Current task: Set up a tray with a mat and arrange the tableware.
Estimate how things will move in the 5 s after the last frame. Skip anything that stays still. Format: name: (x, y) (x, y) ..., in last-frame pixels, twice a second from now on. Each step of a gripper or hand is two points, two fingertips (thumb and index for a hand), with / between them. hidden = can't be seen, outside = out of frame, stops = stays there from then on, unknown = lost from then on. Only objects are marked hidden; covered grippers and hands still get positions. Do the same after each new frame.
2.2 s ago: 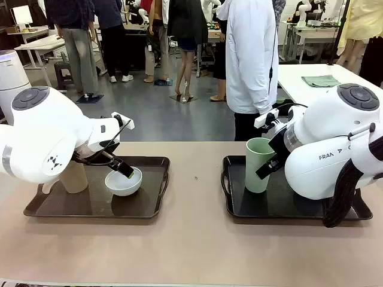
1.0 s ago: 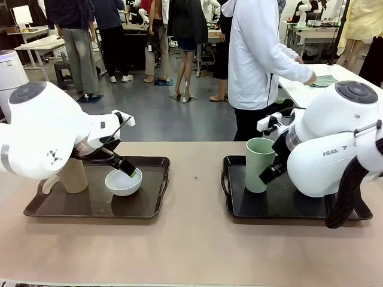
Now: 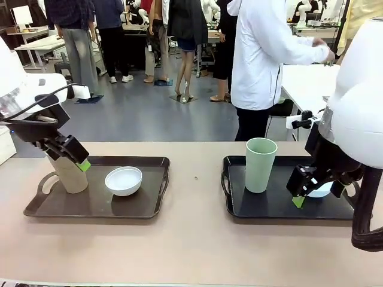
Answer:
green cloth mat: (326, 55) (302, 45) (272, 44) (240, 44) (201, 47) (175, 61) (151, 76) (128, 89) (108, 102) (101, 106) (99, 104)
hand on the left: (324, 46)/(329, 50) (295, 36)/(296, 41) (265, 37)/(262, 43) (234, 39)/(228, 45) (200, 39)/(194, 44) (170, 53)/(166, 58) (144, 67)/(139, 72) (120, 79)/(114, 85) (99, 91)/(92, 96) (93, 94)/(85, 99) (89, 91)/(81, 97)
hand on the right: (332, 55)/(332, 62) (310, 43)/(308, 49) (284, 36)/(282, 43) (254, 30)/(252, 38) (213, 34)/(212, 40) (188, 48)/(188, 54) (164, 61)/(165, 67) (139, 73)/(142, 80) (118, 84)/(122, 90) (114, 88)/(116, 93) (121, 87)/(121, 94)
robot's left gripper: (84, 168)/(59, 157) (86, 148)/(70, 150) (64, 111)/(75, 135) (62, 106)/(76, 133) stops
robot's right gripper: (334, 194)/(298, 203) (342, 177)/(322, 166) outside outside stops

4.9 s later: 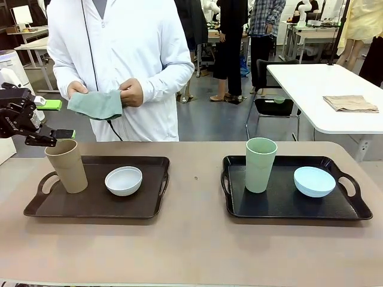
green cloth mat: (98, 105) (107, 100) (100, 96) (101, 90) (104, 97) (111, 102) (104, 100) (92, 93) (91, 88) (93, 85) (97, 85)
hand on the left: (87, 92)/(79, 97) (98, 87)/(90, 93) (92, 77)/(85, 79) (99, 71)/(95, 76) (111, 65)/(105, 75) (105, 68)/(104, 79) (87, 72)/(84, 78) (51, 66)/(45, 70) (43, 53)/(36, 59) (71, 38)/(65, 44) (90, 31)/(84, 39)
hand on the right: (120, 87)/(120, 94) (125, 85)/(128, 94) (130, 98)/(128, 108) (109, 61)/(111, 74) (109, 66)/(113, 78) (112, 64)/(111, 72) (120, 69)/(118, 77) (136, 78)/(133, 85) (139, 92)/(137, 98) (131, 104)/(131, 112) (122, 98)/(123, 106)
robot's left gripper: (61, 108)/(74, 134) (60, 106)/(70, 128) (32, 123)/(39, 125) (11, 105)/(6, 86) (17, 113)/(15, 94) (27, 136)/(44, 118) (25, 134)/(42, 116) (14, 153)/(38, 135) (14, 155)/(38, 136) (29, 160)/(49, 144) (40, 159)/(57, 144)
robot's right gripper: outside outside (349, 115)/(358, 89) (268, 102)/(262, 108) (278, 101)/(273, 108) (182, 121)/(176, 136) (180, 118)/(174, 132) (158, 138)/(136, 139) (153, 135)/(128, 135) (163, 142)/(135, 145) (161, 149)/(134, 156)

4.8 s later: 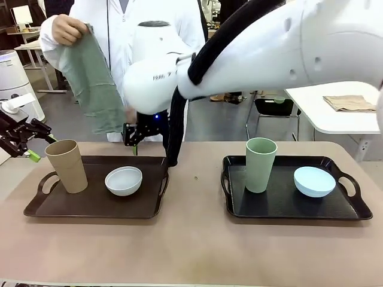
beige cup: (68, 167) (68, 167) (68, 167) (72, 166) (75, 166) stops
green cloth mat: (95, 83) (102, 88) (109, 93) (107, 110) (98, 100) (87, 96) (101, 100) (113, 94) (112, 74) (110, 73) (112, 89)
hand on the left: (88, 29)/(82, 35) (93, 34)/(88, 45) (98, 40)/(94, 55) (98, 53)/(97, 65) (52, 48)/(48, 51) (23, 35)/(28, 43) (75, 43)/(79, 52) (84, 60)/(86, 67) (57, 47)/(58, 53) (47, 41)/(48, 46) (52, 54)/(53, 60)
hand on the right: (127, 112)/(128, 120) (116, 78)/(115, 85) (105, 44)/(103, 50) (102, 56)/(101, 60) (129, 60)/(127, 66) (143, 66)/(142, 73) (115, 53)/(112, 58) (124, 40)/(121, 47) (143, 23)/(143, 31) (148, 26)/(149, 33) (150, 45)/(149, 51)
robot's left gripper: (39, 160)/(57, 145) (40, 159)/(57, 144) (46, 159)/(62, 145) (55, 165)/(73, 153) (64, 171)/(83, 160) (69, 172)/(83, 164) (67, 172)/(84, 163) (68, 173)/(85, 163) (67, 174)/(85, 163) (65, 172)/(83, 160) (64, 171)/(83, 160)
robot's right gripper: (164, 147)/(136, 153) (160, 149)/(133, 156) (160, 163)/(132, 168) (157, 170)/(130, 175) (157, 175)/(131, 180) (143, 180)/(138, 181) (140, 181)/(140, 181) (139, 178)/(138, 178) stops

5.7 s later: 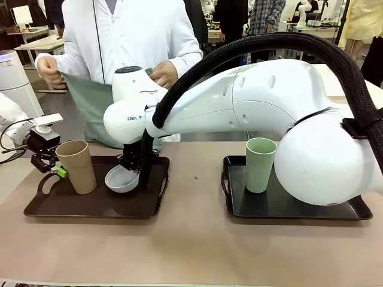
beige cup: (77, 167) (77, 167) (77, 166) (76, 165) (49, 125) (29, 95) (30, 97) stops
white bowl: (123, 178) (123, 178) (123, 178) (123, 178) (127, 153) (131, 134) stops
green cloth mat: (115, 110) (113, 83) (112, 80) (110, 81) (110, 83) (109, 96) (102, 146) (96, 186) (95, 196) stops
hand on the left: (58, 72)/(60, 79) (41, 29)/(50, 39) (75, 16)/(79, 25) (99, 31)/(101, 39) (73, 42)/(72, 48) (47, 66)/(43, 70) (22, 140)/(18, 146) (9, 197)/(3, 206) (10, 188)/(1, 203) (65, 124)/(60, 132) (64, 120)/(62, 127)
hand on the right: (153, 70)/(150, 77) (159, 39)/(153, 45) (152, 49)/(146, 57) (102, 33)/(102, 43) (135, 34)/(133, 42) (163, 55)/(161, 62) (165, 144)/(164, 154) (155, 199)/(152, 211) (167, 198)/(172, 206) (192, 114)/(193, 124) (176, 99)/(179, 107)
robot's left gripper: (66, 175)/(87, 162) (68, 177)/(90, 165) (77, 175)/(90, 168) (69, 175)/(88, 164) (41, 145)/(64, 133) (20, 106)/(46, 93) (23, 114)/(48, 101) stops
robot's right gripper: (141, 176)/(140, 177) (141, 176)/(140, 176) (141, 176)/(140, 176) (141, 175)/(139, 175) (137, 148)/(135, 148) (154, 134)/(153, 134) stops

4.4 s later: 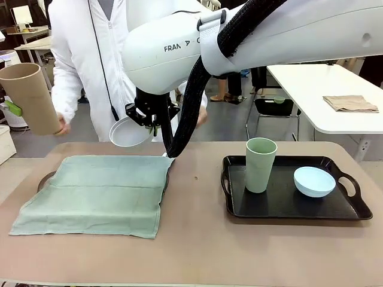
beige cup: (29, 98) (29, 98) (29, 98) (29, 98) (50, 128) (59, 143) (69, 149) (81, 156) (84, 160) stops
white bowl: (132, 134) (132, 134) (132, 134) (132, 134) (130, 152) (129, 159) (131, 168) (132, 176) (134, 178) stops
hand on the left: (65, 124)/(60, 133) (64, 121)/(62, 128) (85, 126)/(85, 133) (116, 139)/(114, 145) outside outside outside outside outside outside outside
hand on the right: (196, 117)/(196, 127) (179, 102)/(182, 110) (177, 115)/(178, 123) (197, 125)/(196, 132) (203, 110)/(204, 116) (194, 141)/(196, 145) (265, 122)/(257, 129) outside outside outside outside
robot's left gripper: (23, 113)/(47, 100) (23, 113)/(47, 100) (23, 113)/(47, 100) (23, 113)/(47, 100) (42, 138)/(65, 125) (52, 157)/(75, 143) (62, 163)/(81, 148) (78, 170)/(93, 155) (79, 172)/(94, 159) (77, 171)/(94, 158) (70, 170)/(88, 159)
robot's right gripper: (154, 133)/(152, 134) (154, 133)/(152, 134) (154, 133)/(152, 134) (154, 133)/(152, 134) (152, 148)/(150, 148) (149, 158)/(148, 158) (152, 168)/(151, 168) (150, 173)/(148, 173) (154, 176)/(147, 177) (156, 176)/(144, 178) (159, 162)/(134, 166)

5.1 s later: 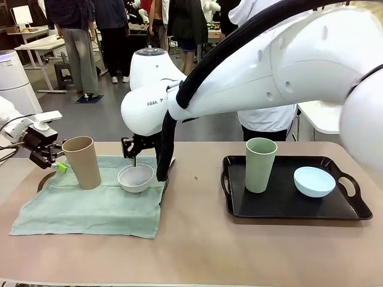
beige cloth mat: hidden hidden (342, 58) (338, 57) (329, 60) (313, 62) (275, 65) (270, 71) (271, 78) (291, 89) (292, 98)
hand on the left: outside outside outside outside outside outside outside outside (247, 76)/(245, 84) (266, 87)/(263, 95) (264, 83)/(263, 91)
hand on the right: outside outside (335, 62)/(334, 72) (332, 61)/(332, 71) (321, 63)/(306, 78) (290, 68)/(285, 77) (290, 59)/(282, 69) (287, 66)/(279, 77) (290, 72)/(284, 84) (310, 78)/(310, 93) (308, 97)/(311, 108)
robot's left gripper: (67, 170)/(85, 160) (43, 164)/(61, 155) (43, 121)/(46, 112) (60, 136)/(47, 128) (59, 132)/(48, 124) (60, 132)/(48, 124) (62, 129)/(53, 124) (68, 92)/(71, 105) (69, 93)/(71, 106) (71, 84)/(75, 108) (72, 82)/(78, 112)
robot's right gripper: (159, 159)/(133, 163) (163, 150)/(133, 154) (193, 150)/(158, 155) (200, 124)/(161, 130) (199, 130)/(161, 136) (198, 128)/(159, 134) (196, 122)/(158, 125) (208, 104)/(170, 95) (208, 104)/(170, 95) (214, 97)/(179, 78) (258, 108)/(250, 73)

